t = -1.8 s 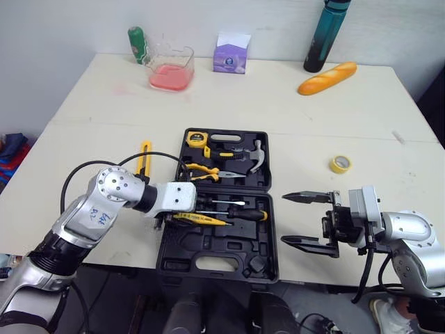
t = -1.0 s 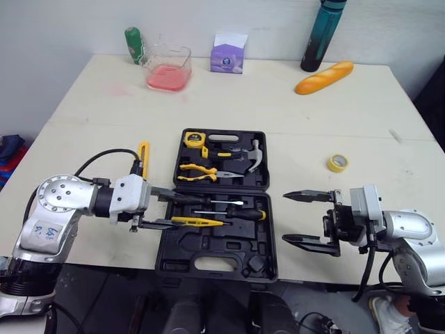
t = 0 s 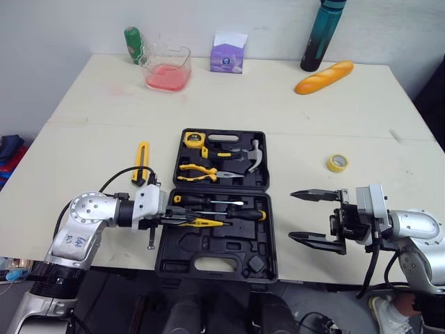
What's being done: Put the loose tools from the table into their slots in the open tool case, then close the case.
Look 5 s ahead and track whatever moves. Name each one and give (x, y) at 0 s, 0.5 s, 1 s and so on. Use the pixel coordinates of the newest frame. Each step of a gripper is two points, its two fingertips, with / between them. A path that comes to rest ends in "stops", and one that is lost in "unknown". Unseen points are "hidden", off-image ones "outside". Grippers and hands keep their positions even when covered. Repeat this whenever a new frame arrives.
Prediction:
yellow utility knife: (141, 164) (141, 164) (141, 164) (141, 164) (137, 166) (132, 168) (130, 168) (132, 167) (134, 166) (136, 164) (137, 163)
yellow tape roll: (337, 163) (337, 163) (337, 163) (337, 163) (333, 161) (328, 159) (326, 158) (328, 159) (330, 160) (333, 161) (334, 161)
left gripper: (197, 216)/(195, 220) (189, 207)/(189, 214) (180, 197)/(183, 208) (171, 188)/(177, 202) (111, 189)/(129, 201) (51, 189)/(82, 199) (31, 186)/(67, 193) (70, 178)/(100, 181) (109, 169)/(134, 169) (127, 166)/(147, 164) (129, 166)/(146, 164)
right gripper: (290, 194)/(288, 235) (304, 188)/(299, 227) (318, 183)/(311, 220) (332, 177)/(323, 212) (371, 173)/(352, 202) (409, 170)/(381, 191) (415, 165)/(384, 185) (370, 159)/(346, 184) (325, 153)/(308, 184) (304, 146)/(289, 180) (299, 143)/(284, 178)

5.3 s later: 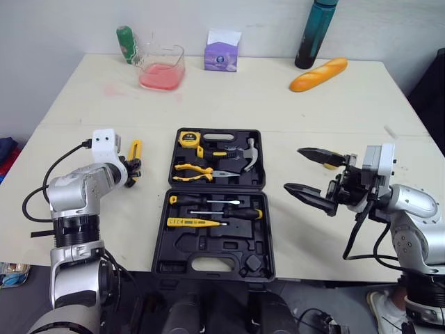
yellow utility knife: (133, 163) (145, 141) (181, 194) (210, 237) (211, 240) (211, 243) stops
left gripper: (129, 165)/(140, 164) (139, 137)/(152, 145) (179, 186)/(184, 202) (211, 226)/(210, 248) (214, 226)/(211, 252) (216, 227)/(211, 256) (217, 226)/(212, 253) (215, 224)/(213, 239) (215, 226)/(215, 232) (220, 240)/(218, 244) (222, 242)/(220, 245)
right gripper: (297, 150)/(284, 186) (306, 167)/(296, 204) (305, 177)/(298, 216) (304, 186)/(300, 226) (304, 191)/(300, 232) (304, 197)/(301, 237) (306, 199)/(302, 240) (309, 198)/(305, 239) (309, 199)/(306, 240) (301, 205)/(301, 247) (299, 206)/(298, 247)

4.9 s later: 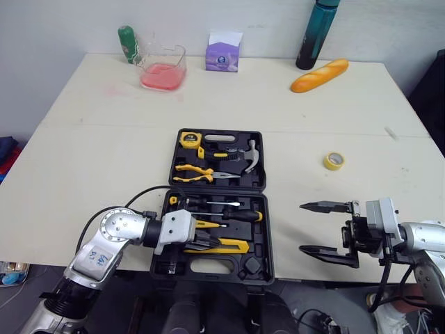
yellow voltage tester pen: (195, 223) (195, 224) (195, 224) (192, 225) (188, 227) (186, 227) stops
yellow utility knife: (211, 245) (211, 246) (211, 245) (208, 246) (205, 248) stops
yellow tape roll: (334, 161) (334, 161) (333, 161) (330, 159) (324, 157) (322, 155) stops
black plastic tool case: (216, 207) (216, 207) (215, 207) (212, 207) (208, 207) (207, 207) stops
left gripper: (222, 241)/(220, 245) (221, 242)/(219, 246) (201, 213)/(198, 232) (129, 189)/(140, 213) (28, 186)/(62, 201) (37, 191)/(71, 206) (104, 173)/(130, 198) (162, 160)/(180, 193) (177, 161)/(193, 196) (181, 164)/(197, 199) (184, 170)/(198, 208)
right gripper: (299, 206)/(298, 248) (298, 205)/(296, 246) (323, 192)/(316, 230) (375, 168)/(357, 200) (435, 147)/(401, 169) (419, 148)/(389, 168) (369, 146)/(351, 168) (328, 144)/(319, 168) (321, 146)/(314, 171) (315, 148)/(310, 175) (312, 152)/(307, 176)

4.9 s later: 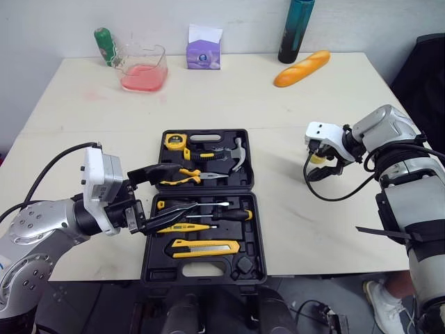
yellow tape roll: (319, 154) (319, 158) (274, 173) (253, 232) (242, 260) (246, 260) (251, 259) (259, 256) (254, 261) stops
left gripper: (182, 167)/(198, 203) (189, 183)/(196, 227) (189, 194)/(194, 239) (185, 214)/(190, 257) (179, 225)/(186, 271) (177, 223)/(185, 267) (178, 221)/(186, 264) (180, 221)/(189, 264) stops
right gripper: (311, 150)/(306, 178) (315, 159)/(312, 167) (275, 173)/(275, 184) (256, 232)/(260, 246) (245, 258)/(251, 273) (248, 258)/(255, 273) (252, 257)/(262, 274) (255, 255)/(275, 276) (259, 259)/(275, 275) (258, 254)/(268, 267) (256, 248)/(259, 257)

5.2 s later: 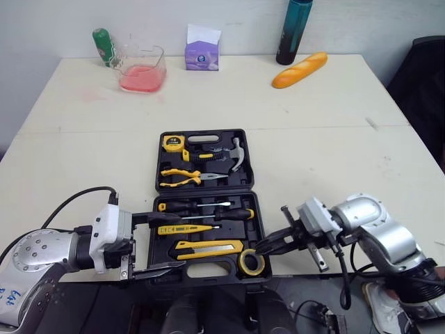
yellow voltage tester pen: (186, 229) (186, 229) (186, 229) (186, 229) (185, 230) (184, 230) (184, 230) (188, 227) (197, 218) stops
yellow utility knife: (206, 249) (206, 249) (205, 249) (205, 248) (204, 249) (204, 250) (203, 250) (207, 247) (215, 238) (218, 235) (217, 235)
yellow tape roll: (252, 262) (251, 262) (250, 262) (249, 262) (249, 262) (248, 263) (248, 263) (250, 262) (258, 252) (261, 248) (260, 248)
black plastic tool case: (207, 207) (206, 208) (206, 209) (206, 209) (205, 209) (204, 209) (204, 209) (208, 208) (217, 200) stops
left gripper: (182, 218)/(186, 263) (181, 221)/(186, 266) (181, 224)/(186, 269) (180, 228)/(186, 272) (148, 207)/(152, 228) (128, 191)/(130, 193) (148, 193)/(150, 196) (161, 189)/(163, 192) (170, 185)/(171, 188) (171, 181)/(173, 185) (170, 171)/(171, 175)
right gripper: (255, 246)/(255, 253) (249, 251)/(250, 258) (243, 257)/(245, 263) (237, 263)/(240, 269) (261, 216)/(262, 220) (275, 179)/(275, 183) (255, 186)/(255, 189) (255, 190)/(255, 194) (261, 184)/(262, 188) (261, 179)/(262, 184) (260, 172)/(261, 176)

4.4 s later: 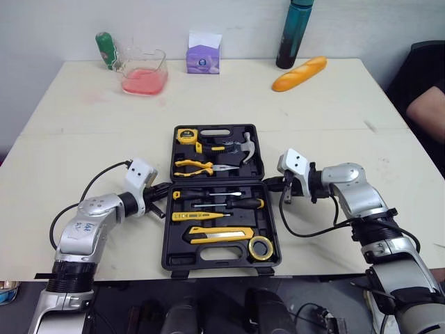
yellow voltage tester pen: (199, 216) (199, 216) (198, 216) (198, 216) (197, 216) (198, 215) (196, 214) (195, 194) (187, 191) (186, 202) hidden
yellow utility knife: (218, 235) (217, 235) (217, 235) (217, 235) (216, 234) (216, 233) (214, 232) (211, 211) (203, 208) (198, 220) hidden
yellow tape roll: (261, 248) (260, 248) (260, 248) (260, 248) (259, 248) (259, 247) (257, 244) (252, 223) (241, 221) (237, 233) hidden
black plastic tool case: (219, 198) (218, 197) (218, 197) (217, 197) (217, 197) (217, 196) (216, 193) (213, 166) (204, 166) (197, 199) (186, 206)
left gripper: (172, 183)/(173, 186) (170, 173)/(171, 177) (169, 163)/(169, 167) (176, 162)/(175, 166) (179, 164)/(176, 168) (180, 164)/(177, 168) (178, 164)/(175, 168) (174, 141)/(172, 146) (162, 147)/(158, 144) (139, 176)/(141, 177) (101, 184)/(117, 197)
right gripper: (261, 181)/(262, 185) (260, 173)/(261, 177) (260, 166)/(260, 169) (251, 160)/(252, 165) (247, 160)/(249, 165) (250, 162)/(252, 166) (253, 152)/(255, 157) (253, 141)/(254, 146) (254, 149)/(258, 145) (268, 167)/(268, 174) (295, 174)/(282, 204)

